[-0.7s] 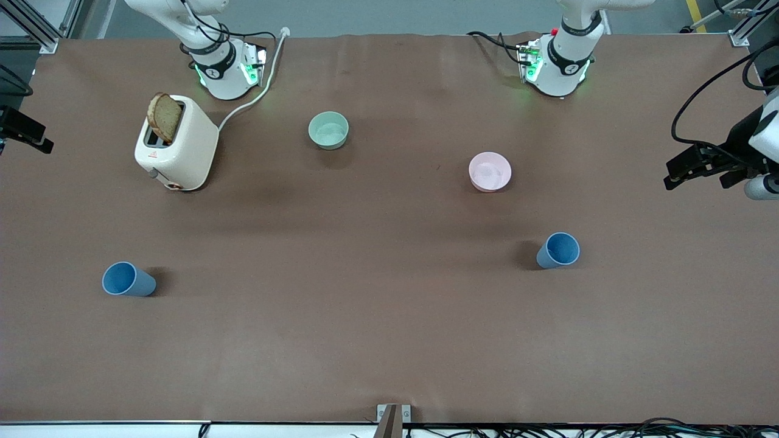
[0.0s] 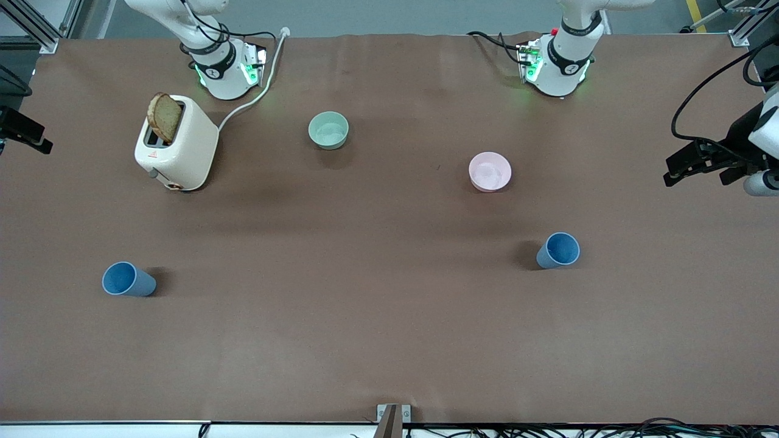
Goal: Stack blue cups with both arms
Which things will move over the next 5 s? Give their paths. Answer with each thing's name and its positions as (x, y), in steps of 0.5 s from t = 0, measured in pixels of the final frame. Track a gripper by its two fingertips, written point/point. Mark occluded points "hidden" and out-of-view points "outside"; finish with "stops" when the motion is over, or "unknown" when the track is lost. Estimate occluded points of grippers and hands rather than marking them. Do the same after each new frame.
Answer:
blue cup: (128, 280) (128, 280) (128, 280) (128, 280) (128, 280) (128, 280) (128, 281) (104, 263) (76, 210) (68, 167) (59, 159)
blue cup: (559, 251) (559, 251) (559, 251) (559, 251) (559, 251) (559, 251) (558, 251) (550, 249) (522, 240) hidden hidden
robot's left gripper: (668, 182)/(720, 181) (665, 173)/(717, 173) (651, 184)/(701, 183) (605, 221)/(648, 222) (574, 247)/(612, 248) (560, 247)/(594, 248) (564, 249)/(586, 250) (570, 253)/(572, 253) (529, 239)/(531, 240) (419, 216)/(421, 217) (391, 218)/(393, 220)
robot's right gripper: outside/(48, 149) outside/(44, 154) outside/(31, 179) (38, 246)/(76, 253) (74, 275)/(106, 280) (105, 276)/(128, 280) (117, 280)/(118, 280) (88, 266)/(89, 266) (62, 210)/(63, 211) (56, 163)/(58, 163) (41, 158)/(42, 159)

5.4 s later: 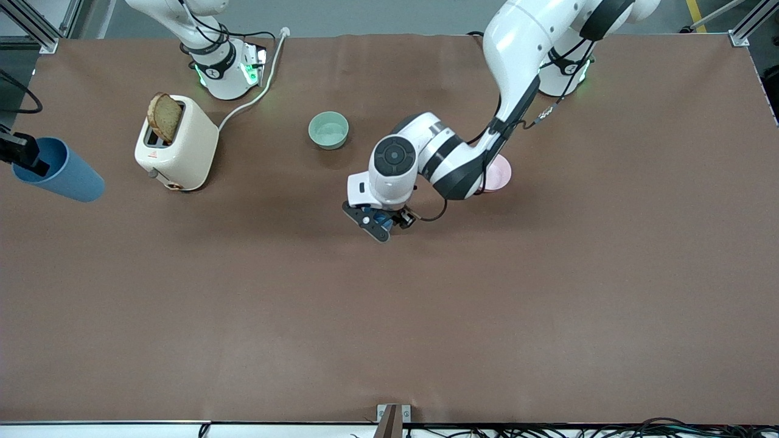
blue cup: (58, 170) (91, 179) (187, 194) (304, 207) (348, 211) (366, 212) (379, 213) stops
robot's left gripper: (380, 209)/(395, 221) (435, 225)/(474, 244) (589, 273)/(636, 277) (700, 229)/(751, 222) (678, 207)/(730, 203) (673, 198)/(724, 195) (676, 194)/(728, 192) (667, 192)/(720, 190) (670, 182)/(723, 181) stops
robot's right gripper: (43, 171)/(45, 171) (56, 176)/(58, 176) (184, 199)/(186, 199) (301, 212)/(303, 212) (344, 209)/(346, 210) (361, 200)/(362, 201) (351, 203)/(365, 207) (276, 209)/(307, 222) (125, 196)/(162, 211) (5, 163)/(55, 173) outside/(44, 120)

